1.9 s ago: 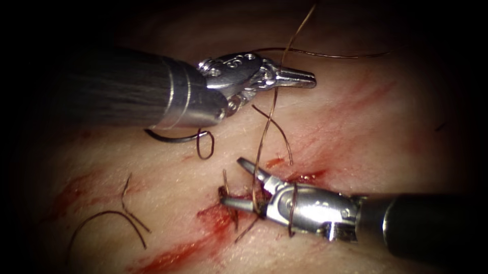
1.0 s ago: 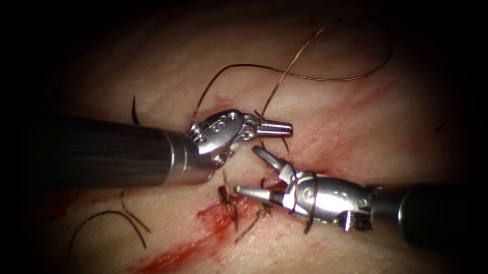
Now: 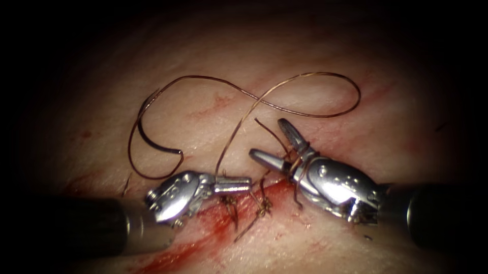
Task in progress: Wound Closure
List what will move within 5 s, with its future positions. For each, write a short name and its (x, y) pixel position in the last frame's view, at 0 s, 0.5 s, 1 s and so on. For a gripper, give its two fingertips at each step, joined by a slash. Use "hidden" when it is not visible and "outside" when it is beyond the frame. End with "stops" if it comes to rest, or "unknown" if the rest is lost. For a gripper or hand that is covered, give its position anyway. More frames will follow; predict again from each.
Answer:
brown suture thread: (244, 126) (246, 121) (246, 120) (248, 121) (246, 121) (243, 120) (238, 116) (242, 122) (249, 127) (253, 131) (261, 136)
left gripper: (251, 181)/(251, 187) (257, 174)/(257, 180) (258, 170)/(258, 177) (262, 173)/(262, 180) (259, 173)/(259, 180) (253, 172)/(253, 179) (247, 166)/(247, 173) (254, 174)/(255, 181) (263, 181)/(263, 188) (264, 190)/(264, 197) (271, 202)/(271, 209)
right gripper: (251, 152)/(280, 120) (235, 149)/(261, 118) (246, 146)/(270, 118) (253, 148)/(276, 121) (263, 144)/(277, 126) (274, 139)/(279, 132) (272, 139)/(277, 131) (258, 151)/(279, 121) (262, 134)/(285, 109) (264, 141)/(289, 118) (266, 151)/(291, 128)

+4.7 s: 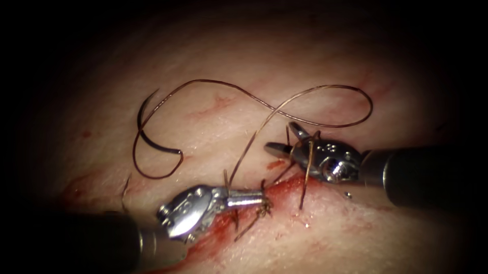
brown suture thread: (254, 132) (266, 138) (276, 142) (275, 142) (272, 139) (264, 135) (268, 141) (275, 143) stops
left gripper: (263, 193)/(263, 201) (276, 207)/(276, 215) (285, 218)/(285, 226) (283, 218)/(283, 226) (279, 212)/(279, 220) (270, 199)/(270, 207) (279, 216)/(279, 224) (291, 224)/(291, 231) (291, 225)/(291, 233) (291, 226)/(291, 234) (289, 221)/(289, 229)
right gripper: (265, 147)/(291, 123) (266, 154)/(292, 132) (265, 160)/(289, 139) (264, 160)/(279, 141) (273, 155)/(278, 148) (273, 161)/(283, 145) (273, 159)/(292, 131) (274, 151)/(292, 126) (269, 161)/(284, 137) (263, 170)/(276, 148) (266, 173)/(274, 154)

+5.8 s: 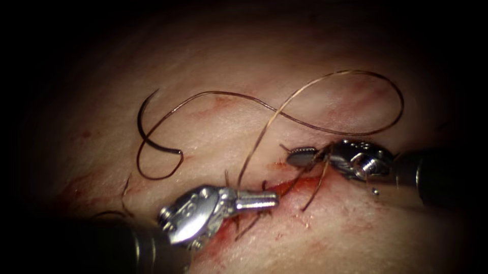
curved suture needle: (143, 132) (157, 121) (170, 111) (180, 103) (186, 98) (192, 93) (192, 95) (186, 107) (180, 113) (176, 116) (171, 120)
brown suture thread: (270, 131) (267, 119) (265, 106) (265, 101) (271, 106) (276, 111) (277, 114) (273, 114) (270, 112) (269, 108) (267, 104)
left gripper: (278, 196)/(278, 203) outside outside outside outside outside outside outside outside outside (303, 106)/(307, 117)
right gripper: (287, 160)/(289, 152) (301, 194)/(302, 186) (314, 228)/(315, 220) (322, 249)/(323, 241) outside outside outside (367, 247)/(363, 203) (341, 225)/(338, 182) (297, 188)/(298, 146) (254, 152)/(257, 111)

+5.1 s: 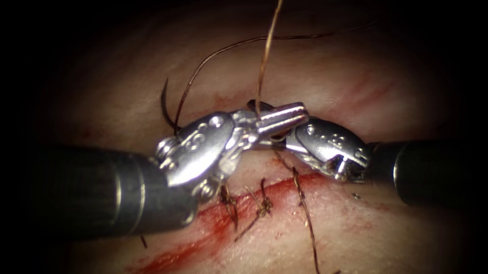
curved suture needle: (170, 120) (176, 123) stops
brown suture thread: (267, 103) (266, 115) (267, 116) (268, 115) (269, 123) (274, 133) (278, 136) (278, 137) (274, 137) (272, 137) (269, 137)
left gripper: (303, 106)/(307, 117) (279, 148)/(282, 158) (276, 150)/(279, 159) (278, 148)/(281, 155) (284, 161)/(286, 168) (291, 177)/(293, 184) (294, 182)/(295, 189) (294, 185)/(295, 192) (287, 186)/(289, 193) (286, 186)/(288, 193) (280, 189)/(281, 196)
right gripper: (246, 145)/(249, 104) (256, 123)/(269, 84) (269, 142)/(272, 98) (289, 173)/(276, 127) (313, 211)/(285, 176) (323, 245)/(288, 224) (324, 264)/(287, 247) (326, 266)/(289, 254) (322, 262)/(286, 252) (306, 251)/(300, 247) (321, 234)/(315, 227)

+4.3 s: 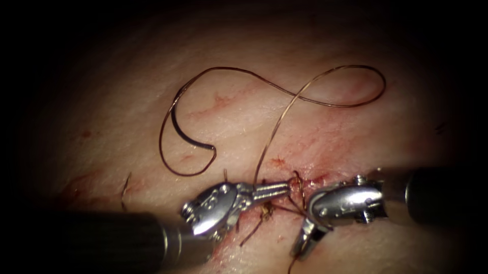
brown suture thread: (273, 137) (270, 137) (278, 149) (292, 170) (307, 190) (307, 196) (305, 202) (305, 202) (305, 197) (303, 174) (297, 142)
left gripper: (289, 185)/(291, 192) (282, 188)/(284, 195) outside outside outside outside outside outside outside outside (308, 237)/(311, 247)
right gripper: (300, 258)/(294, 255) (315, 241)/(309, 235) (312, 210)/(307, 203) (297, 171)/(294, 164) (281, 132)/(281, 125) (269, 106)/(269, 98) (266, 113)/(266, 104) (264, 107)/(264, 99) (277, 101)/(277, 90) (348, 94)/(349, 71) (400, 126)/(402, 96)

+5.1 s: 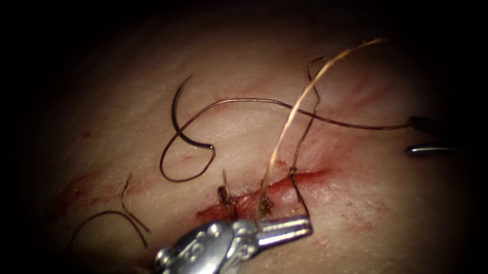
curved suture needle: (178, 123) (175, 120) (174, 122) (173, 123) (162, 153) (145, 198) (129, 243) (128, 248) stops
brown suture thread: (294, 129) (299, 114) (306, 134) (309, 150) (310, 165) (308, 186) (307, 207) stops
left gripper: (308, 219)/(311, 231) (324, 175)/(327, 188) (310, 159)/(315, 191) (295, 172)/(303, 231) outside outside outside (358, 272)/(360, 273) (350, 175)/(351, 180) (343, 176)/(343, 188) (377, 218)/(374, 260)
right gripper: (406, 151)/(409, 121) (329, 174)/(334, 142) (285, 188)/(291, 153) (268, 202)/(275, 167) (262, 200)/(268, 165) (260, 192)/(264, 156) (257, 184)/(261, 148) (269, 187)/(273, 152) (304, 181)/(308, 146) (322, 179)/(327, 145) (314, 185)/(317, 151)

